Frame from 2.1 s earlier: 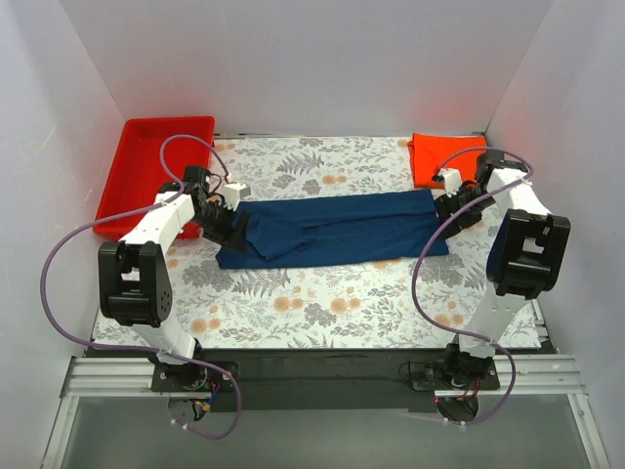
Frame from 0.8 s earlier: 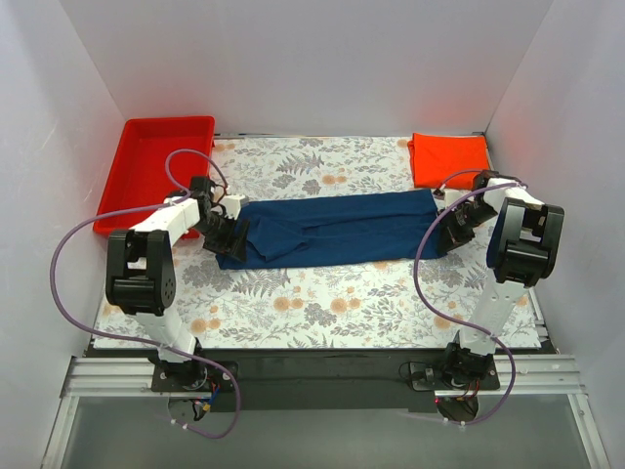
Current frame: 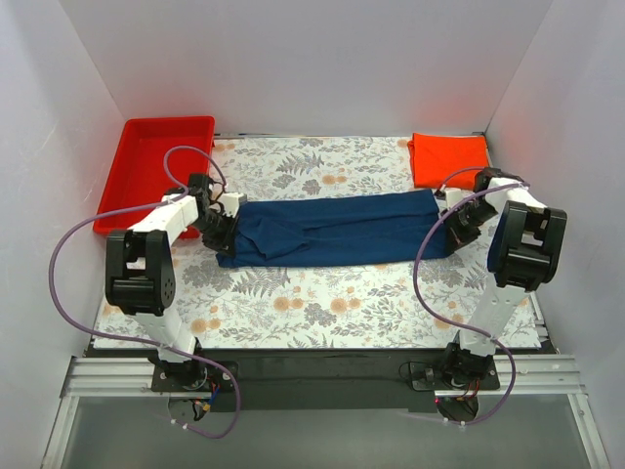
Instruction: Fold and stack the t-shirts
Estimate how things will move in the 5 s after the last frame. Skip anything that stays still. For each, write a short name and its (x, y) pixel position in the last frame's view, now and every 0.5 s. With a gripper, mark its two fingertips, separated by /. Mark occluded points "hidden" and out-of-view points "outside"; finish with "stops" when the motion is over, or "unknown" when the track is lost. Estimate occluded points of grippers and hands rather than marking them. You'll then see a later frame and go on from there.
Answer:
robot's left gripper: (233, 256)/(235, 257) (229, 265)/(237, 267) (257, 248)/(266, 256) (266, 266)/(272, 271) (281, 238)/(283, 239) (295, 222)/(300, 226) (264, 211)/(275, 216) (263, 252)/(272, 255) (277, 209)/(287, 212) (272, 210)/(284, 214) (265, 202)/(278, 206)
robot's right gripper: (447, 253)/(447, 253) (448, 264)/(456, 260) (445, 243)/(451, 240) (440, 245)/(446, 243) (438, 251)/(444, 249) (436, 251)/(442, 248) (422, 249)/(427, 247) (418, 249)/(422, 247) (420, 250)/(424, 248) (420, 244)/(424, 242) (396, 228)/(399, 226)

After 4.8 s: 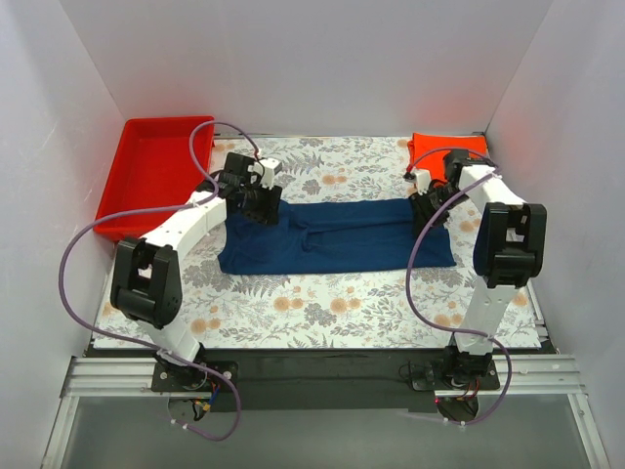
navy blue t-shirt: (336, 236) (336, 236) (336, 236) (336, 236) (336, 236) (336, 236) (336, 236) (336, 236) (336, 236) (336, 236) (340, 223)
robot's left gripper: (264, 216)/(278, 221) (259, 195)/(271, 197) (269, 205)/(279, 205) (274, 207)/(277, 207) (273, 203)/(274, 203) (269, 216)/(271, 217) (281, 229)/(282, 230) (285, 244)/(287, 247) (280, 230)/(287, 235) (258, 258)/(265, 261) (251, 243)/(257, 246)
robot's right gripper: (412, 236)/(416, 235) (351, 202)/(356, 198) (306, 218)/(313, 212) (305, 217)/(305, 217) (312, 216)/(312, 216) (313, 215)/(313, 215) (313, 215)/(313, 215) (313, 215)/(313, 215) (314, 213)/(315, 212) (362, 199)/(366, 196) (398, 208)/(401, 206)

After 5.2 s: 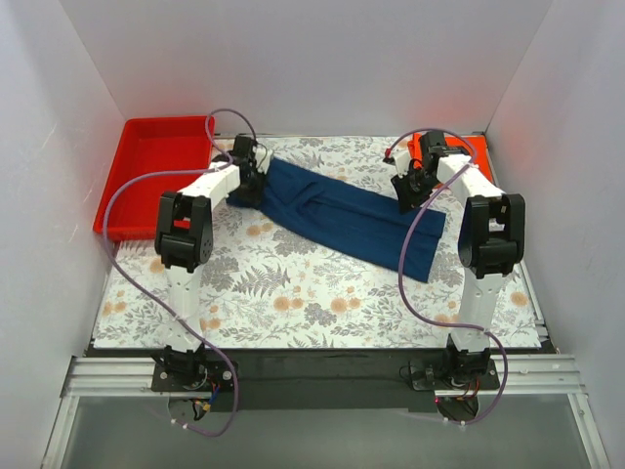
navy blue t-shirt: (342, 217) (340, 208) (329, 247) (332, 254) (329, 243) (326, 226) (326, 226) (326, 226) (326, 226) (325, 229) (320, 236)
robot's left gripper: (251, 203)/(258, 205) (257, 182)/(265, 183) (259, 203)/(267, 204) (279, 217)/(286, 218) (295, 194)/(301, 196) (286, 182)/(300, 187) (272, 187)/(291, 212) (281, 292)/(283, 313) (290, 302)/(290, 319) (296, 305)/(296, 308) (297, 316)/(297, 318)
robot's right gripper: (401, 212)/(403, 210) (406, 238)/(407, 237) (365, 305)/(365, 305) (338, 289)/(338, 287) (359, 231)/(360, 230) (352, 206)/(354, 204) (359, 198)/(369, 166) (368, 332)/(359, 305) (366, 321)/(361, 307) (354, 307)/(354, 307) (353, 314)/(353, 314)

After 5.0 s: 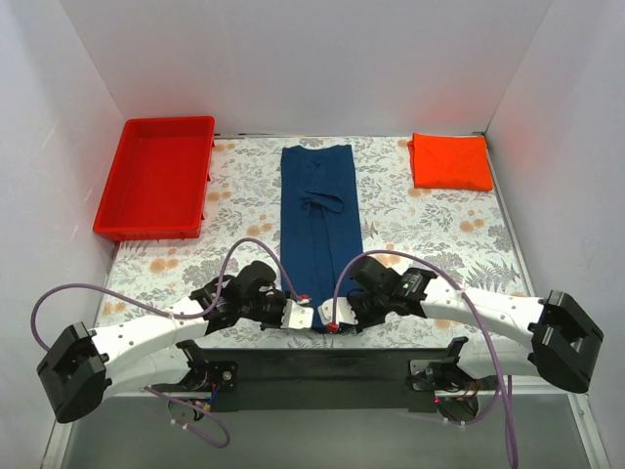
navy blue t-shirt: (320, 237) (320, 225) (320, 214) (320, 205) stops
robot's left gripper: (298, 318)/(298, 321) (295, 260)/(295, 263) (292, 213)/(293, 215) (292, 208)/(293, 210) (286, 188)/(290, 197) (282, 217)/(286, 229) (288, 249)/(290, 261) (293, 257)/(294, 265) (294, 258)/(294, 260) stops
robot's right gripper: (354, 320)/(354, 320) (348, 260)/(348, 260) (346, 220)/(346, 220) (344, 212)/(344, 212) (345, 202)/(344, 190) (347, 226)/(346, 215) (351, 264)/(350, 255) (349, 259)/(348, 253) (350, 260)/(348, 249) (354, 262)/(351, 251) (354, 257)/(354, 257)

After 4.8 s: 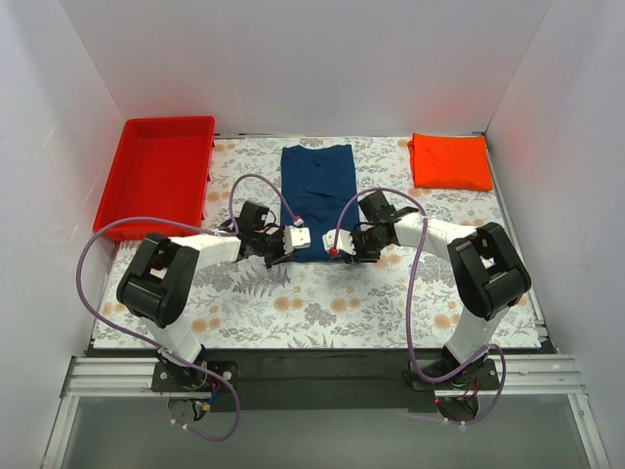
navy blue t-shirt: (320, 205) (319, 206) (319, 206) (318, 242) (321, 247) (322, 238) (323, 239) (324, 244) (323, 253) (321, 263) (321, 277)
robot's left gripper: (293, 257)/(294, 260) (291, 257)/(292, 259) (289, 236)/(290, 238) (282, 250)/(282, 253) (285, 226)/(286, 228) (288, 205)/(289, 207) (289, 212)/(289, 214) (272, 188)/(281, 194) (290, 194)/(301, 202) (311, 215)/(318, 226) (309, 265)/(313, 278)
robot's right gripper: (356, 263)/(354, 255) (357, 256)/(357, 256) (362, 228)/(362, 228) (363, 253)/(363, 253) (361, 226)/(361, 226) (356, 207)/(356, 207) (354, 212)/(354, 212) (365, 197)/(373, 185) (357, 196)/(360, 192) (347, 220)/(350, 217) (353, 276)/(357, 270)

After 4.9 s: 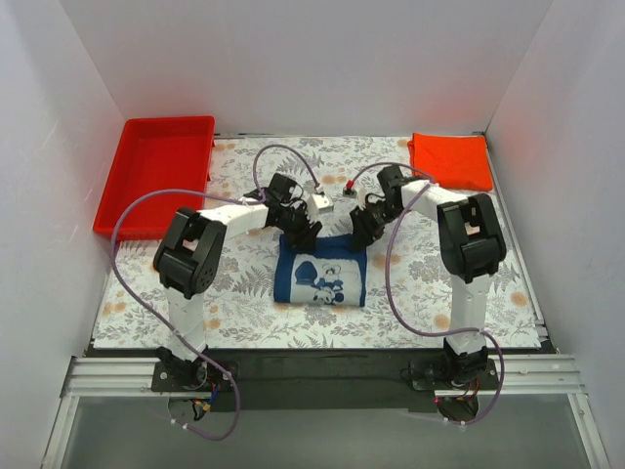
navy blue t-shirt: (320, 271) (322, 294) (323, 304) (323, 304) (323, 304) (323, 304) (324, 302) (324, 298) stops
robot's left gripper: (311, 240)/(316, 250) (311, 260)/(314, 276) (318, 262)/(321, 276) (323, 271)/(323, 272) (323, 280)/(323, 282) (323, 271)/(323, 273) (325, 259)/(326, 261) (325, 252)/(325, 254) (325, 250)/(325, 252) (315, 230)/(319, 246) (288, 235)/(296, 245)
robot's right gripper: (350, 250)/(352, 247) (348, 260)/(351, 256) (337, 245)/(339, 243) (337, 246)/(338, 245) (323, 259)/(323, 258) (321, 273)/(321, 273) (321, 275)/(321, 275) (322, 276)/(322, 276) (322, 276)/(322, 276) (327, 252)/(328, 247) (356, 245)/(361, 236)

